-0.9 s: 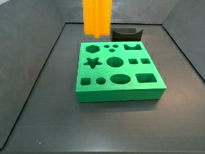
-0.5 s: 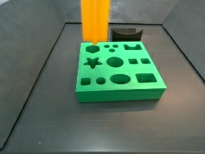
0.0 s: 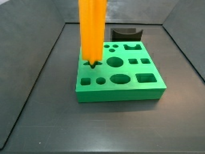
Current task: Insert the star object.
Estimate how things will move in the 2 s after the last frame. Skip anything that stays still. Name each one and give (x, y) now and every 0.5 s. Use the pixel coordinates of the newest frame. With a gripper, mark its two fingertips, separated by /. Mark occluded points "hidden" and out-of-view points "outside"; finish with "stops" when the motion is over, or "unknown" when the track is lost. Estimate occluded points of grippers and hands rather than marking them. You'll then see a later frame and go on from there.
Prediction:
orange star peg: (93, 30) (92, 34) (93, 37) (93, 43) (93, 49)
robot gripper: outside (83, 8)/(104, 9) (84, 12)/(104, 13) (85, 19)/(103, 21) (85, 27)/(103, 28)

